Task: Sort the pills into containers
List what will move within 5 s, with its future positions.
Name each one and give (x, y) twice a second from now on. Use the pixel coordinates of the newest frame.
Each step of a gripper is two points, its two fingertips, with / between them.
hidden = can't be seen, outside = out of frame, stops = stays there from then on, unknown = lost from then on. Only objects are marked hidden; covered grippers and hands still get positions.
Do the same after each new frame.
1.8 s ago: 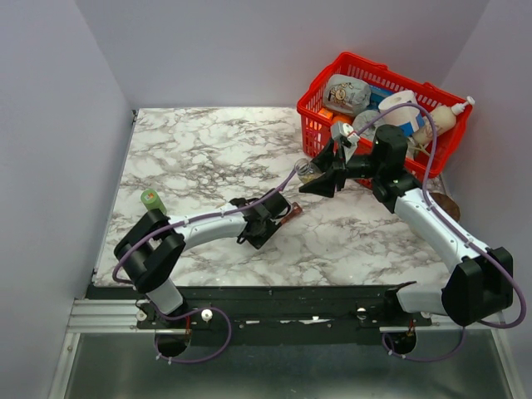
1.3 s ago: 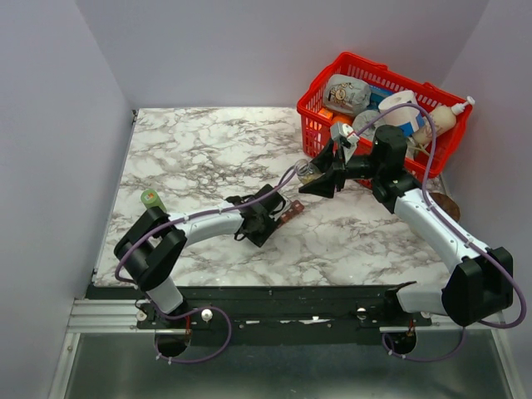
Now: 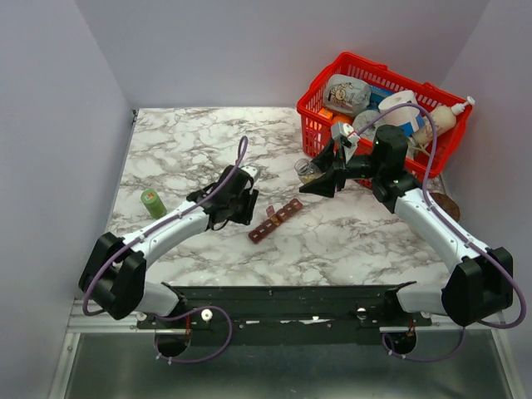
robot's left gripper: (241, 214)/(253, 217) (252, 211)/(261, 213) (251, 217)/(262, 219) (250, 222)/(265, 229) (249, 231)/(265, 240) (250, 232)/(265, 242) (220, 201)/(245, 205) (209, 212)/(228, 211) (213, 210)/(231, 209) (218, 210)/(228, 211) (224, 197)/(234, 197)

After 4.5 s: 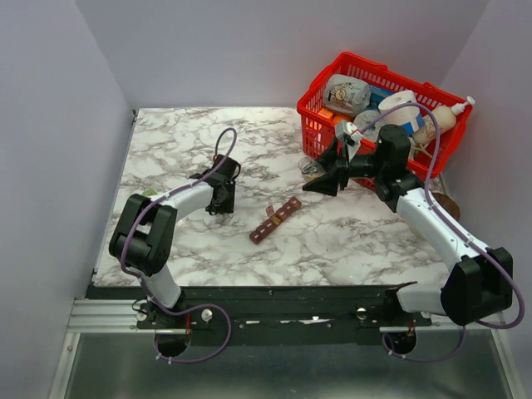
small clear pill bottle: (313, 170) (312, 173) (307, 179) (301, 184) (301, 184) (303, 184) (302, 181) (302, 185) (301, 189) (299, 191) (296, 189)
small round bottle cap: hidden hidden (267, 175) (283, 168) (290, 173) (293, 178) (296, 176) (295, 181) (296, 184) (294, 185) (290, 182)
robot's left gripper: (218, 210)/(228, 211) (224, 197)/(234, 197) (258, 172)/(265, 172) (280, 166)/(285, 163) (285, 180)/(290, 178) (287, 180)/(293, 178) (288, 177)/(296, 176) (286, 180)/(295, 182) (290, 186)/(298, 187) (289, 188)/(295, 192) (276, 188)/(290, 198)
robot's right gripper: (304, 186)/(303, 170) (303, 188)/(303, 172) (299, 195)/(299, 179) (294, 201)/(294, 184) (293, 200)/(294, 182) (292, 200)/(294, 183) (292, 196)/(295, 179) (292, 200)/(294, 183) (292, 207)/(294, 193) (290, 212)/(288, 199) (289, 207)/(286, 193)

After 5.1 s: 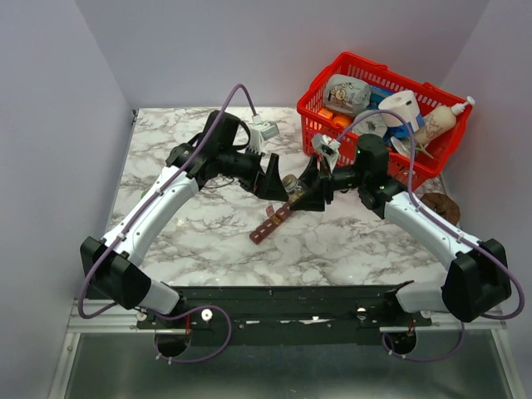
small round bottle cap: (289, 181) (288, 180) (286, 181) (286, 181) hidden hidden (284, 187) stops
robot's left gripper: (273, 188)/(288, 197) (264, 175)/(277, 180) (282, 168)/(298, 163) (278, 180)/(297, 177) (284, 183)/(294, 182) (284, 189)/(290, 195) (267, 181)/(283, 190) (269, 188)/(288, 179) (276, 185)/(292, 176) (284, 187)/(291, 184) (287, 191)/(295, 192)
robot's right gripper: (289, 206)/(286, 192) (290, 202)/(289, 185) (288, 202)/(290, 184) (288, 200)/(290, 182) (289, 201)/(290, 183) (286, 212)/(285, 196) (285, 209)/(283, 192) (287, 207)/(287, 189) (287, 206)/(287, 188) (287, 207)/(287, 189) (287, 212)/(286, 194)

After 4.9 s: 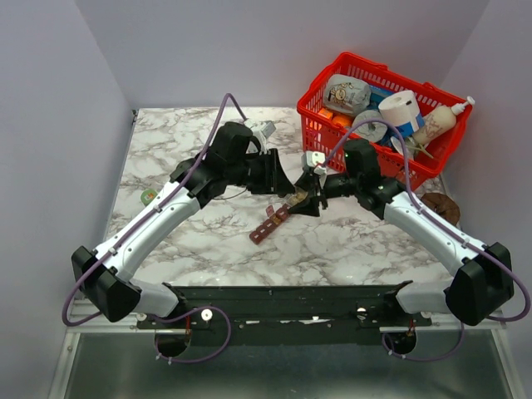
robot's left gripper: (285, 190)/(294, 190) (287, 192)/(294, 201) (276, 185)/(295, 196) (269, 194)/(291, 183) (281, 191)/(291, 185) (286, 192)/(296, 192) (290, 197)/(295, 206) (277, 188)/(291, 204) (269, 193)/(288, 188) (283, 191)/(291, 188) (287, 190)/(295, 191)

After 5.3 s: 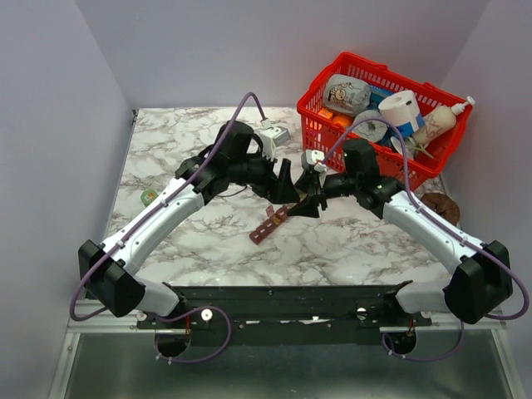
small clear pill bottle: (294, 198) (294, 198) (294, 198) (294, 198) (292, 197) (300, 197) (321, 201) (329, 201) stops
robot's left gripper: (284, 187)/(299, 198) (277, 180)/(295, 191) (281, 188)/(296, 196) (286, 191)/(294, 195) (282, 187)/(291, 192) (281, 183)/(291, 188) (322, 194)/(330, 201) (326, 195)/(334, 202) (323, 190)/(339, 203) (279, 156)/(305, 169) (243, 195)/(262, 215)
robot's right gripper: (287, 212)/(285, 195) (286, 212)/(285, 195) (286, 212)/(285, 195) (286, 212)/(284, 195) (288, 212)/(288, 185) (321, 177)/(333, 150) (372, 137)/(400, 124) (384, 131)/(414, 124) (380, 134)/(408, 126) (365, 143)/(388, 129) (318, 166)/(327, 150)

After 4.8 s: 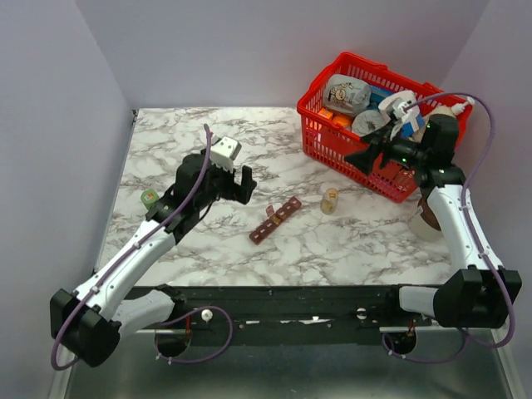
robot's left gripper: (232, 170)/(257, 183) (252, 218)/(265, 243) (257, 218)/(269, 239) (255, 225)/(266, 242) (256, 228)/(262, 237) (257, 228)/(263, 237) (256, 227)/(262, 236) stops
robot's right gripper: (344, 157)/(360, 139) (293, 178)/(295, 174) (287, 184)/(289, 181) (279, 188)/(281, 186) (269, 190)/(271, 188) (267, 193)/(268, 193) (271, 201)/(272, 201) (273, 205)/(274, 205) (276, 214)/(276, 213) stops

